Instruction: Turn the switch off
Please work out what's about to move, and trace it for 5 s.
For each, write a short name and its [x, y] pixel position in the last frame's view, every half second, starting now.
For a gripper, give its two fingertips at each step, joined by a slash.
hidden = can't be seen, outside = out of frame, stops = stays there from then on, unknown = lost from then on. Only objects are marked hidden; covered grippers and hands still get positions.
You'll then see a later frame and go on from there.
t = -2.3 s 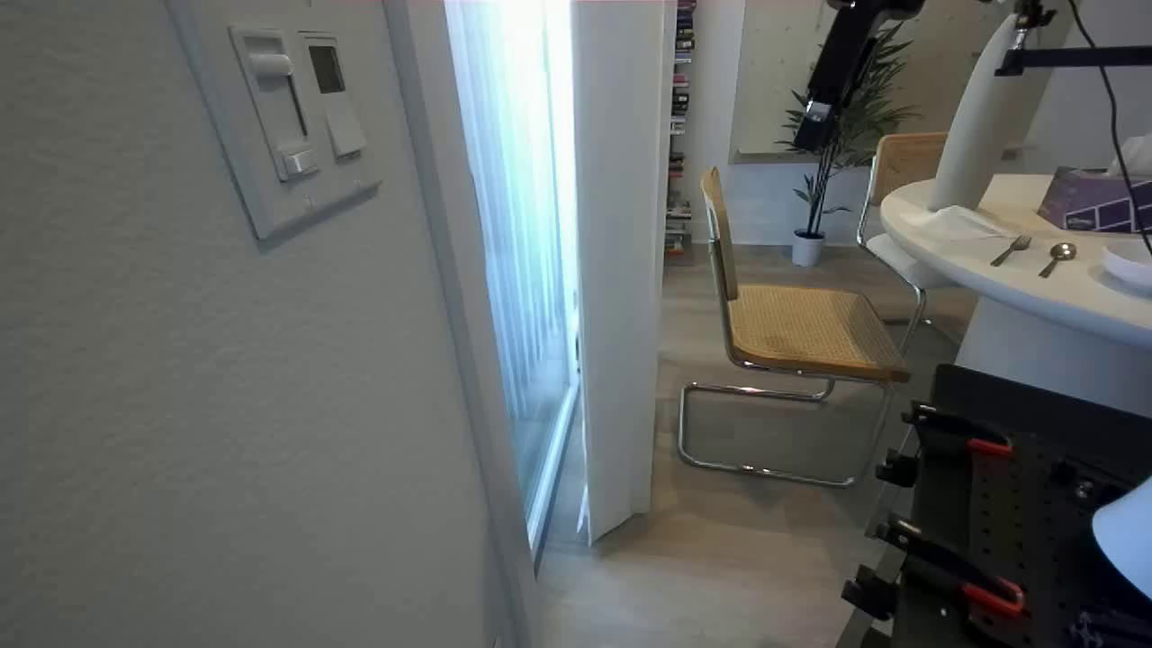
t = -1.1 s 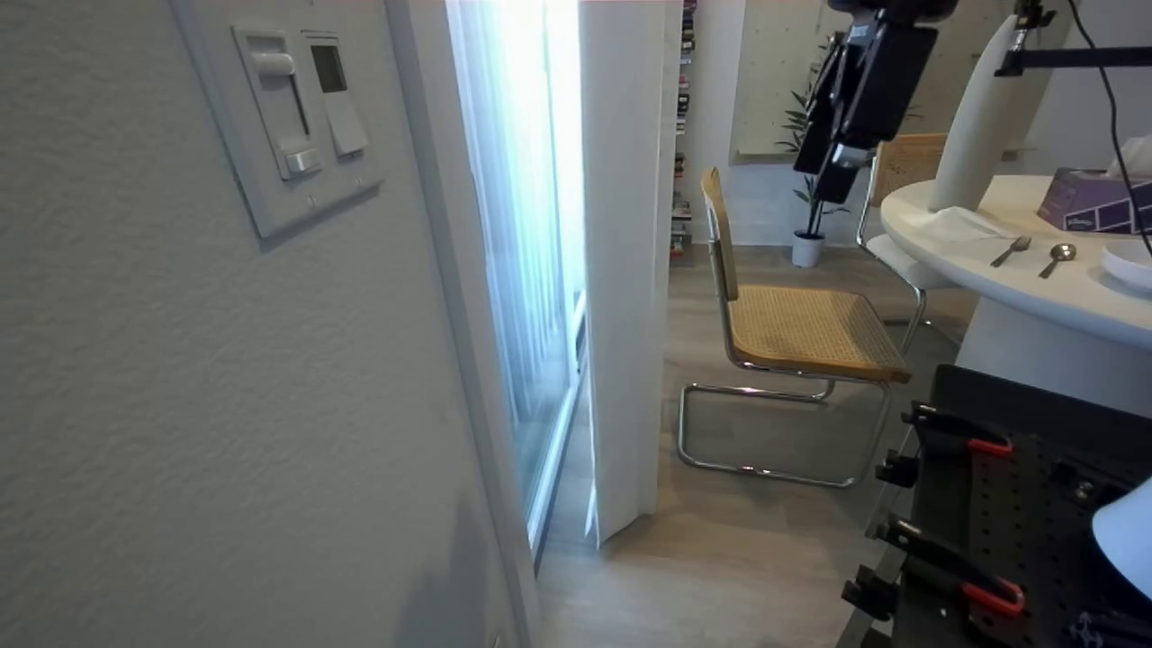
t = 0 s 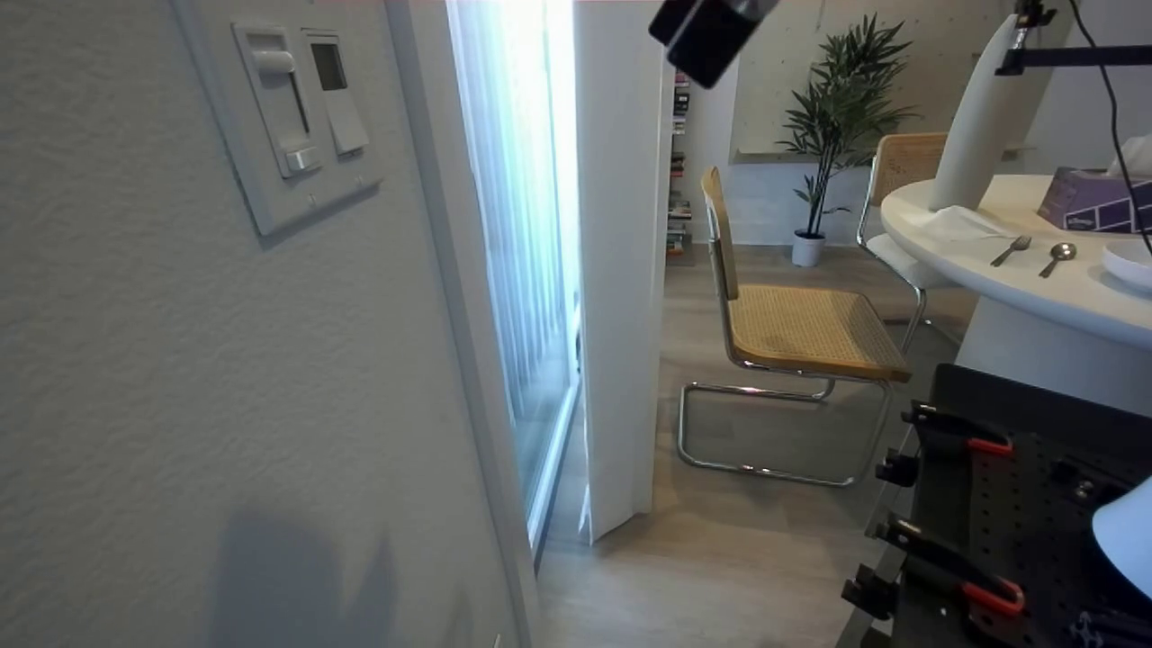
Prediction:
black robot gripper: [691, 77]/[662, 38] [535, 25]/[565, 16] outside outside outside [304, 10]/[343, 1] [273, 25]/[304, 16] [249, 38]/[274, 29] [253, 40]/[278, 31] stops

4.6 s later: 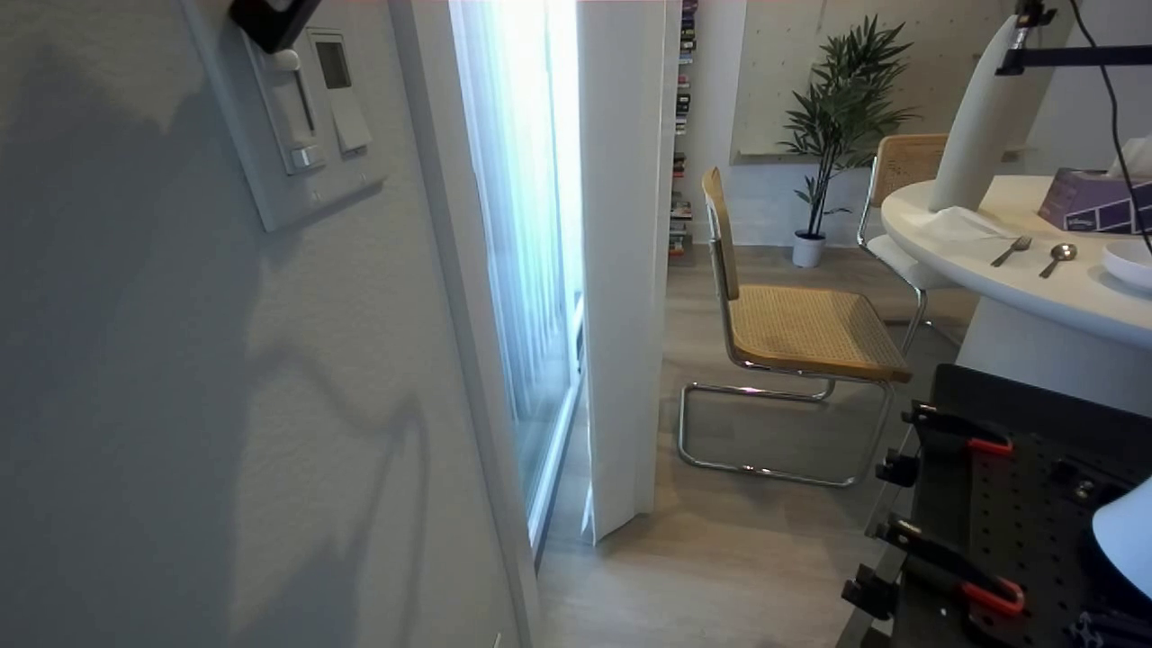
black robot gripper: [257, 41]/[281, 32] [266, 46]/[289, 38] [358, 83]/[380, 70] [436, 162]/[450, 138] [539, 164]/[551, 139] [547, 54]/[580, 29] outside outside outside [326, 5]/[342, 4] [318, 15]/[337, 14]

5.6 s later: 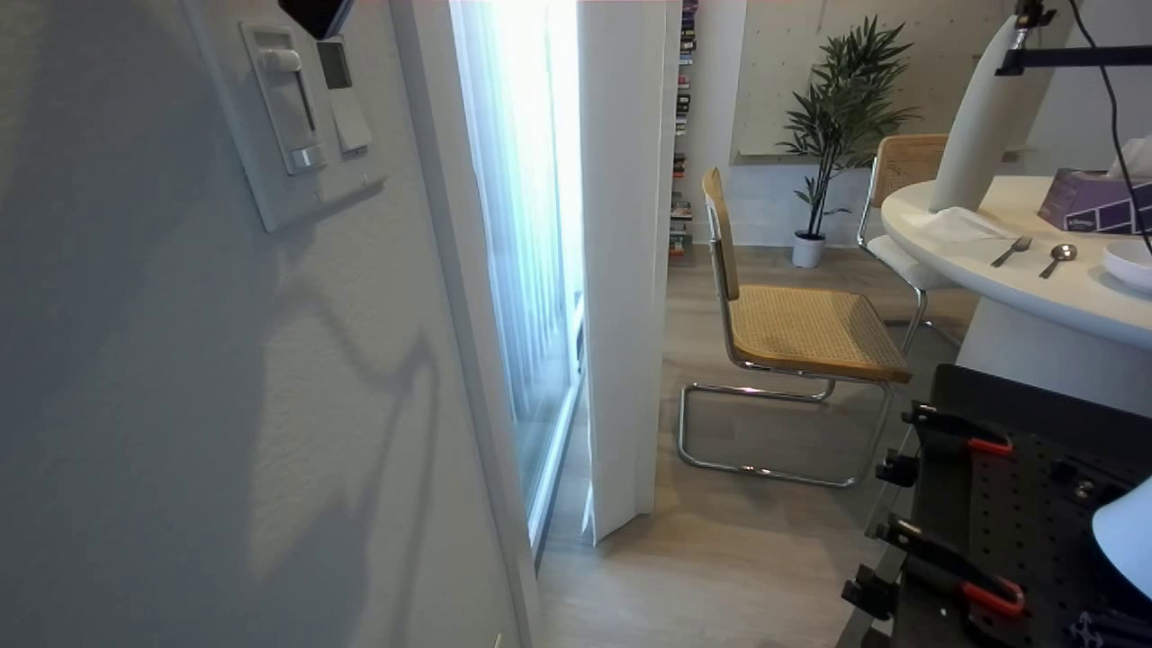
black robot gripper: [306, 29]/[329, 29] [295, 35]/[318, 33] [284, 40]/[308, 38] [271, 43]/[295, 39] [265, 38]/[288, 36] [277, 49]/[300, 47] [332, 106]/[352, 100] [387, 163]/[405, 153] [442, 210]/[467, 187] [596, 144]/[586, 105] [804, 30]/[701, 30]

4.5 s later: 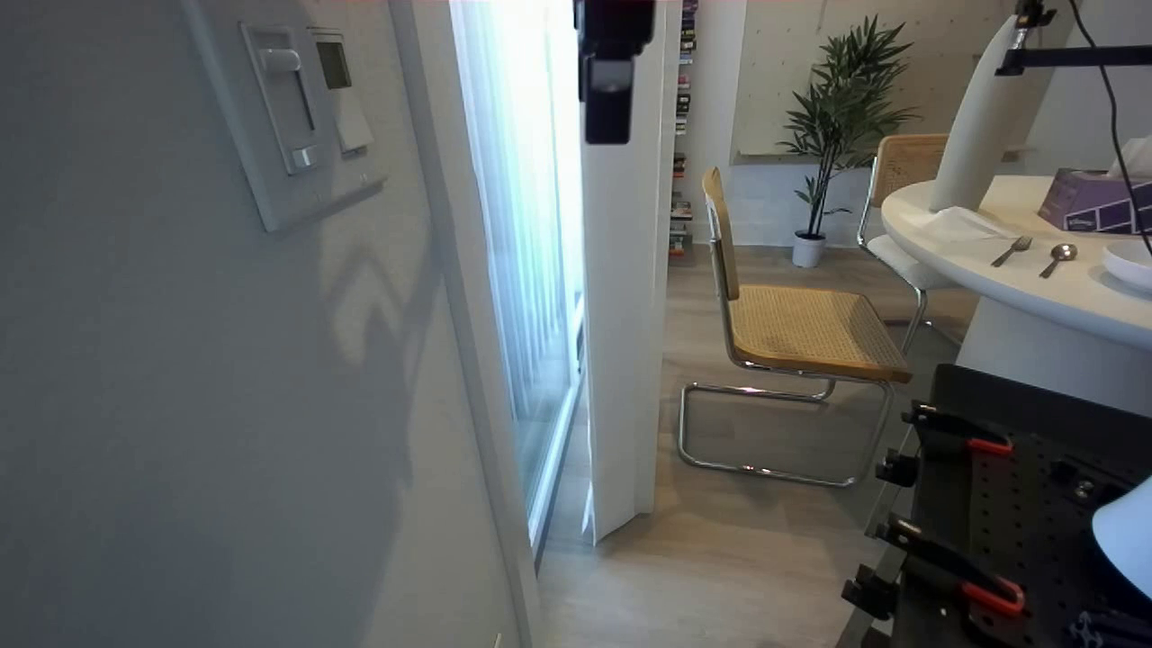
black robot gripper: [607, 139]/[594, 99] [818, 22]/[709, 25] outside outside [772, 22]/[760, 23] [662, 28]/[649, 30] [535, 36]/[522, 38] [413, 44]/[400, 46] [364, 57]/[350, 58] [318, 69]/[304, 70] [313, 70]/[299, 72]

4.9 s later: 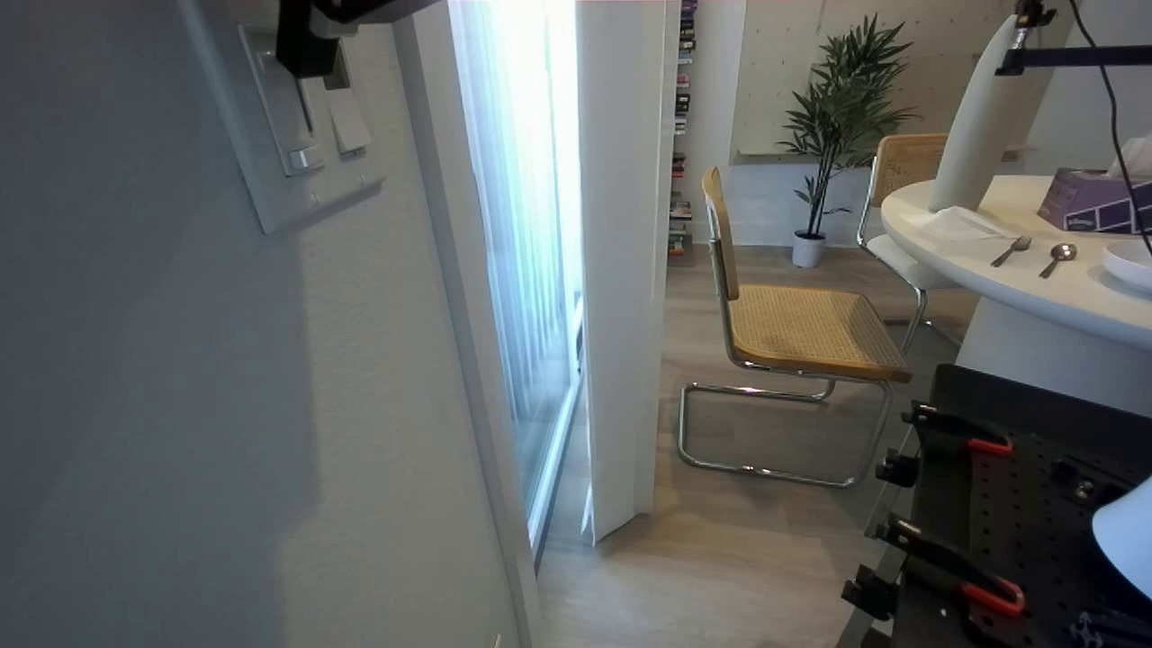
black robot gripper: [313, 70]/[299, 72] [313, 70]/[299, 72] [313, 70]/[299, 72] [318, 104]/[306, 106] [324, 117]/[312, 119] [333, 58]/[320, 60] [312, 24]/[298, 25] [275, 9]/[261, 9] [285, 26]/[270, 27] [302, 29]/[287, 31] [318, 48]/[304, 50]

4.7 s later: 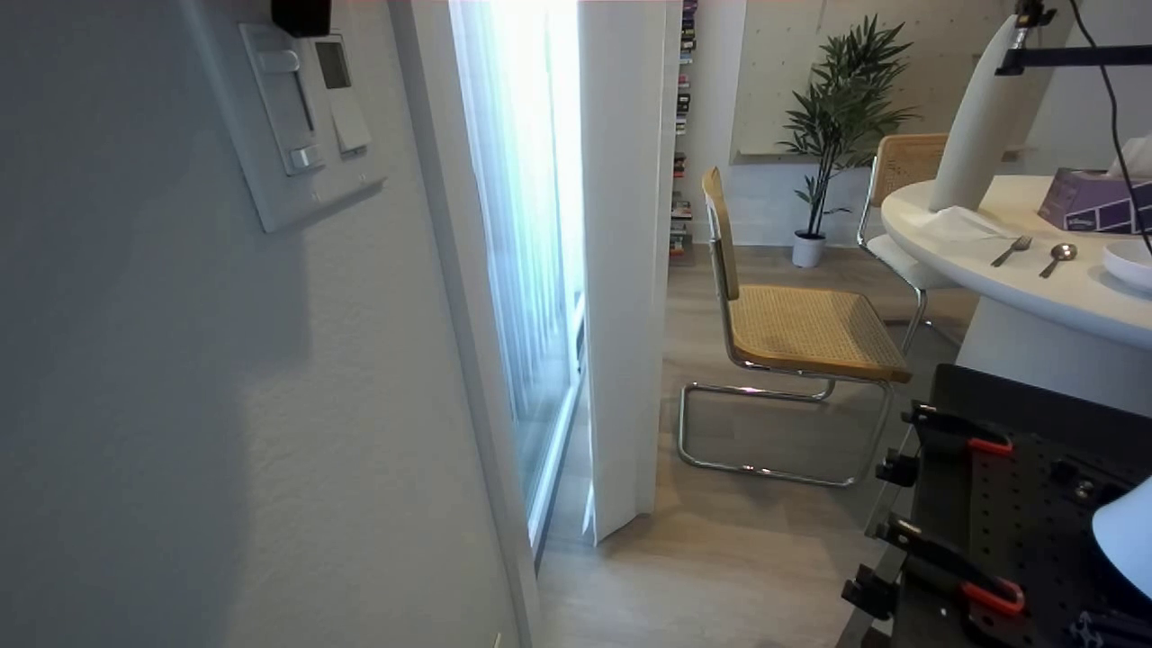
white dimmer slider knob: [279, 61] [279, 61] [279, 61] [279, 61] [279, 61] [279, 61] [280, 63] [284, 76] [292, 103] stops
black robot gripper: [310, 31]/[295, 32] [325, 63]/[312, 65] [337, 89]/[324, 90] [327, 66]/[314, 68] [316, 60]/[303, 62] [305, 54]/[291, 56] [295, 51]/[281, 53] [297, 70]/[282, 72] [337, 158]/[324, 160] [356, 170]/[344, 172] [355, 130]/[342, 131]

